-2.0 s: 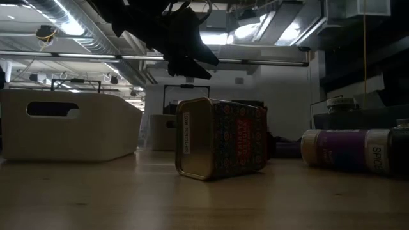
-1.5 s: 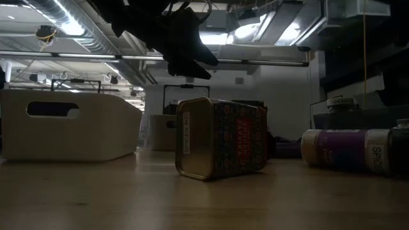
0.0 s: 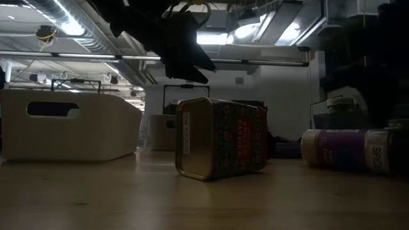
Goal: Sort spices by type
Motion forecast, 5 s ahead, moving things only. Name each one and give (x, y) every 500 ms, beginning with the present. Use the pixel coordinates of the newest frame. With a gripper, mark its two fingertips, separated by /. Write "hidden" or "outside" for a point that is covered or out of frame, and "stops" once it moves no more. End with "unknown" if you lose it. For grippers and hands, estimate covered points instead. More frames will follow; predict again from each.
small glass spice jar: (405, 142) (400, 111) (396, 80) hidden hidden hidden hidden hidden hidden hidden hidden
robot's left gripper: (208, 82)/(214, 71) (208, 82)/(214, 71) (208, 82)/(214, 71) (208, 82)/(214, 71) (208, 82)/(214, 71) (209, 80)/(215, 68) (219, 64)/(223, 51) (251, 25)/(248, 8) (267, 39)/(248, 37) (262, 96)/(228, 114) (270, 127)/(236, 149)
robot's right gripper: outside/(386, 137) outside/(393, 133) outside/(396, 75) outside outside outside outside outside outside outside outside

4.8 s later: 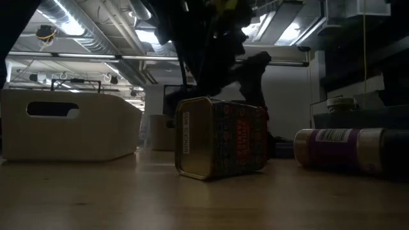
orange spice bottle with black cap: (249, 145) hidden hidden hidden (220, 61) (205, 49) (172, 53) (152, 79) (151, 96) (148, 111) (144, 119)
robot's left gripper: (265, 122)/(231, 142) (273, 140)/(239, 162) (258, 155)/(235, 168) (260, 133)/(245, 145) (245, 77)/(241, 82) (220, 47)/(223, 45) (178, 49)/(183, 48) (152, 79)/(161, 77) (149, 102)/(158, 101) (148, 112)/(158, 111) (146, 120)/(156, 120)
robot's right gripper: outside outside outside outside outside (393, 48)/(371, 46) (391, 48)/(369, 45) (383, 45)/(362, 43) (370, 40)/(353, 38) stops

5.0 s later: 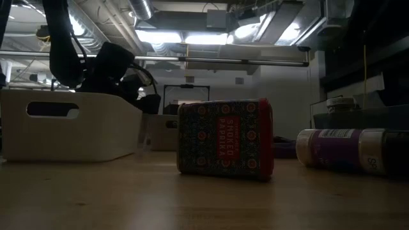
orange spice bottle with black cap: (144, 119) (144, 119) (144, 119) (138, 125) stops
robot's left gripper: (146, 120)/(156, 120) (146, 121)/(159, 121) (146, 121)/(159, 121) (142, 117)/(155, 117) (142, 92)/(156, 87) (183, 37)/(186, 21) outside (329, 33)/(331, 10) (363, 103)/(368, 97) (338, 144)/(341, 146) (314, 154)/(315, 156)
robot's right gripper: (369, 39)/(352, 38) (369, 39)/(352, 38) (370, 39)/(352, 38) (373, 39)/(354, 39) (373, 38)/(354, 38) (380, 38)/(359, 40) (379, 27)/(361, 30) (379, 10)/(362, 18) (378, 10)/(361, 18) (377, 8)/(361, 17) (379, 6)/(361, 16)

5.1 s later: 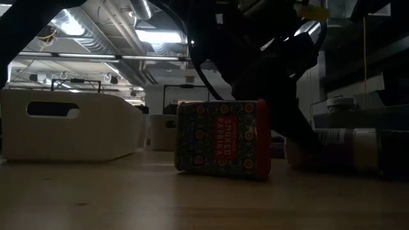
purple-label spice bottle with black cap: (348, 151) (347, 151) (350, 141) (355, 94) (312, 62) (271, 28) (249, 8) (249, 5) (248, 2) stops
robot's left gripper: (314, 152)/(315, 155) (309, 156)/(308, 158) (314, 149)/(316, 148) (321, 105)/(328, 98) (288, 72)/(293, 64) (250, 38)/(253, 27) (252, 11)/outside outside outside outside outside
robot's right gripper: (378, 5)/(361, 16) (379, 5)/(361, 16) outside/(365, 9) outside/(356, 7) outside/(356, 3) outside outside outside outside outside outside

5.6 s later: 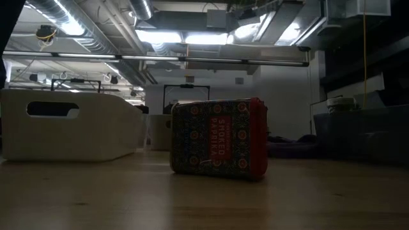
purple-label spice bottle with black cap: (249, 0) (248, 1) (246, 1) (220, 10) (184, 21) (154, 50) (142, 85) (133, 93) (133, 98) (136, 109) (136, 117)
robot's left gripper: outside outside (271, 6)/outside (252, 18)/(252, 10) (181, 40)/(182, 36) (156, 60)/(159, 57) (149, 102)/(154, 100) (142, 106)/(148, 105) (145, 101)/(150, 99) (148, 107)/(155, 106) (146, 119)/(154, 118)

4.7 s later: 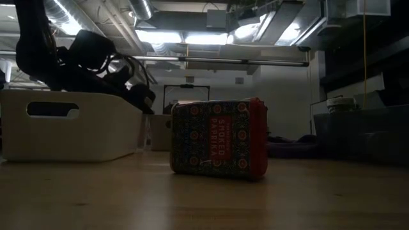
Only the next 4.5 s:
purple-label spice bottle with black cap: (136, 115) (135, 118) (133, 119) (131, 121) (130, 122) stops
robot's left gripper: (147, 117)/(154, 115) (146, 120)/(154, 119) (146, 120)/(155, 118) (145, 123)/(154, 120) (138, 118)/(147, 115) (138, 113)/(147, 109) (138, 110)/(148, 105) (140, 90)/(148, 82) (150, 51)/(153, 43) (95, 36)/(103, 17)

